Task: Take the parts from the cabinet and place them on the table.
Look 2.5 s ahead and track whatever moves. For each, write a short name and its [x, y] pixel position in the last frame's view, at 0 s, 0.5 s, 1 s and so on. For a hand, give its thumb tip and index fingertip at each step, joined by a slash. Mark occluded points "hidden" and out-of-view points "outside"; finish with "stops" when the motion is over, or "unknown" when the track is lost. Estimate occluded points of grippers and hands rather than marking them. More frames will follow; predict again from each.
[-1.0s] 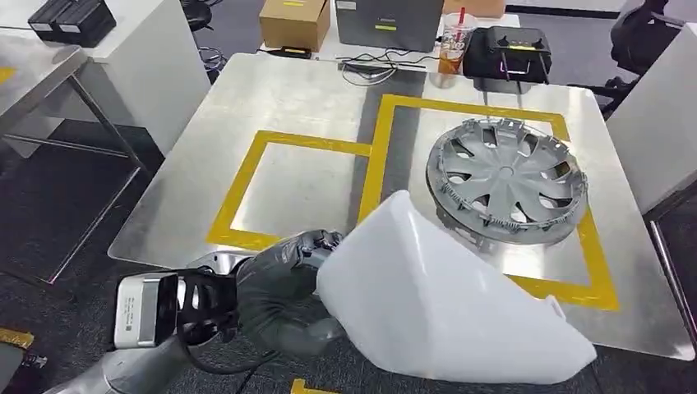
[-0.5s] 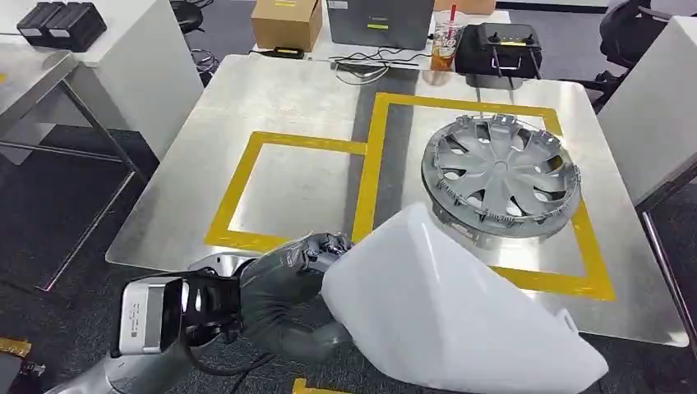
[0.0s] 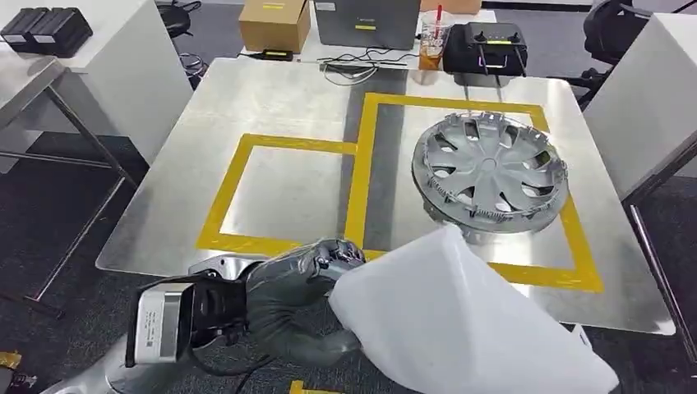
white plastic cover: [460, 325] [385, 230] [317, 148] [302, 159] [306, 210] [319, 222]
left robot hand: [360, 341]/[364, 259] [329, 251]/[327, 198] [296, 172]/[291, 143] [282, 180]/[280, 153] [290, 226]/[293, 202] [303, 237]/[328, 197]

